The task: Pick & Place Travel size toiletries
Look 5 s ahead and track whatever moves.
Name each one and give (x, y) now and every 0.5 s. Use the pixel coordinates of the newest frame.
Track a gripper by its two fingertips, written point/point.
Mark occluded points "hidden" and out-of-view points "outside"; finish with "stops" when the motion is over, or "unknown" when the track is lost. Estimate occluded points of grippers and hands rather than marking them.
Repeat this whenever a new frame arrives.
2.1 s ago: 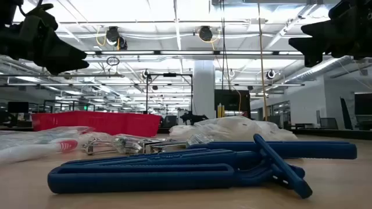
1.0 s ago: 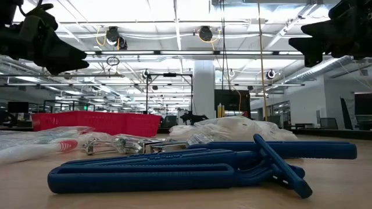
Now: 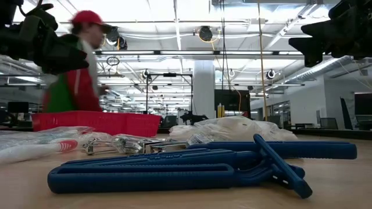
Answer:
white plastic-wrapped toiletry packet: (269, 132) (269, 132) (269, 132) (269, 132) (269, 132) (269, 132) (274, 132) (285, 126) (268, 87) (248, 55) (223, 53)
robot's left gripper: (90, 65)/(88, 57) (90, 65)/(88, 57) (90, 65)/(88, 57) (90, 65)/(88, 57) (90, 65)/(88, 57) (90, 65)/(88, 57) (90, 65)/(88, 57) (90, 65)/(88, 57) (90, 65)/(87, 56) (92, 58)/(89, 49) (106, 48)/(106, 35)
robot's right gripper: (302, 43)/(290, 52) (302, 43)/(290, 52) (301, 37)/(290, 47) outside/(296, 9) (288, 27)/(283, 41) (256, 82)/(256, 88) (269, 129)/(264, 128) (287, 140)/(281, 139) (272, 102)/(270, 103) (239, 48)/(238, 50) (218, 52)/(218, 53)

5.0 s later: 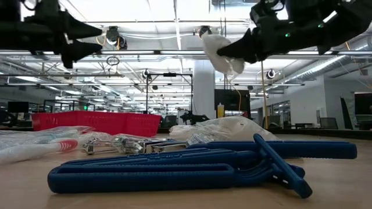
white plastic-wrapped toiletry packet: (223, 53) (213, 44) (210, 43) (206, 51) (198, 62) (186, 73) (149, 89) (118, 104) (111, 111) (112, 114) hidden
robot's left gripper: (106, 48)/(106, 35) (162, 48)/(168, 42) (199, 44)/(207, 36) (201, 41)/(201, 40) (197, 51)/(197, 51) (187, 69)/(187, 69) (142, 84)/(142, 84) (113, 101)/(113, 101) (101, 109)/(112, 106) (111, 89)/(124, 82) (121, 78)/(131, 70)
robot's right gripper: (218, 52)/(218, 53) (209, 42)/(210, 43) (206, 41)/(207, 42) (206, 43)/(207, 44) (204, 45)/(208, 50) (212, 47)/(221, 51) (214, 51)/(223, 54) (214, 50)/(223, 54) (214, 50)/(223, 55) (213, 75)/(223, 76) (197, 123)/(205, 122)

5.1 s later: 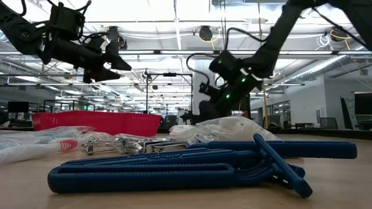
small white toiletry item: hidden hidden hidden (169, 58) (163, 44) (164, 45) (164, 48) hidden hidden hidden hidden
robot's left gripper: (122, 77)/(132, 69) (122, 80)/(132, 73) (123, 82)/(132, 75) (137, 72)/(137, 66) (162, 47)/(159, 44) (170, 48)/(167, 47) (168, 51)/(168, 51) (137, 70)/(137, 70) (117, 104)/(118, 104) (110, 111)/(119, 111) (130, 95)/(138, 87)
robot's right gripper: (197, 129)/(205, 126) (203, 133)/(207, 132) (200, 126)/(200, 126) (171, 57)/(171, 57) (167, 46)/(167, 46) (168, 47)/(168, 47) (168, 50)/(168, 51) (172, 51)/(168, 64) (171, 54)/(168, 66) (173, 59)/(170, 72) (218, 103)/(210, 105)

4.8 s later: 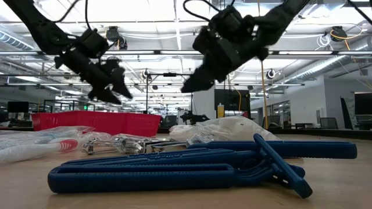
white plastic-wrapped toiletry packet: (234, 129) (235, 129) (238, 130) (239, 118) (214, 76) (205, 75) (203, 71) (202, 68) (202, 70) (171, 85) (139, 101)
robot's left gripper: (123, 103)/(133, 97) (133, 91)/(141, 84) (137, 90)/(144, 81) (140, 88)/(145, 79) (163, 71)/(166, 56) (191, 68)/(195, 48) (188, 76)/(196, 59) (191, 66)/(197, 53) (193, 63)/(194, 62) (175, 72)/(175, 72) (111, 89)/(112, 89)
robot's right gripper: (187, 86)/(183, 92) (254, 110)/(237, 115) (256, 141)/(240, 138) (248, 116)/(243, 116) (215, 71)/(215, 71) (208, 74)/(208, 73) (206, 66)/(206, 66) (205, 65)/(205, 65) (205, 66)/(206, 65) (204, 47)/(208, 50) (207, 52)/(212, 55)

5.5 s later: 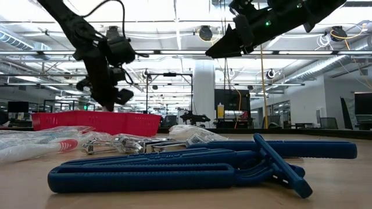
white packet with black print: (195, 134) (195, 134) (195, 134) (196, 134) (196, 132) (197, 111) (199, 75) (195, 66) (184, 67) (173, 69) (139, 83)
robot's left gripper: (111, 111)/(112, 112) (111, 108)/(123, 114) (131, 80)/(148, 78) (150, 77)/(163, 68) (152, 75)/(164, 66) (152, 75)/(164, 67) (159, 74)/(171, 56) (179, 81)/(190, 62) (189, 75)/(194, 63) (182, 72)/(182, 71) (119, 85)/(119, 85)
robot's right gripper: (207, 53)/(212, 55) (207, 53)/(212, 56) (209, 59)/(207, 68) (201, 118)/(199, 119) (205, 137)/(203, 135) (200, 119)/(200, 118) (204, 71)/(204, 71) (200, 62)/(200, 62) (200, 61)/(200, 61) (198, 63)/(203, 63) (201, 69)/(206, 69)

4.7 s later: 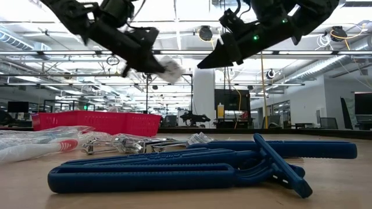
white packet with black print: (169, 69) (123, 94) hidden (119, 115) stops
clear-wrapped nail clipper: (210, 141) (210, 141) (210, 141) (210, 141) (210, 141) (211, 140) (211, 138) (204, 126) (194, 112) (194, 88) (206, 65)
robot's left gripper: (161, 73)/(162, 73) (110, 94)/(111, 95) (118, 118)/(119, 119) (116, 115)/(123, 117) (124, 88)/(137, 86) (150, 57)/(159, 46) (156, 18)/outside (155, 21)/(159, 2) (154, 24)/(159, 6) (154, 47)/(160, 35) (164, 55)/(171, 45)
robot's right gripper: (200, 66)/(205, 66) (200, 68)/(206, 68) (201, 69)/(206, 69) (200, 69)/(207, 69) (199, 65)/(202, 69) (224, 100)/(207, 105) (230, 145)/(209, 142) (227, 154)/(213, 151) (211, 148)/(210, 147) (198, 76)/(198, 76) (209, 72)/(209, 73)

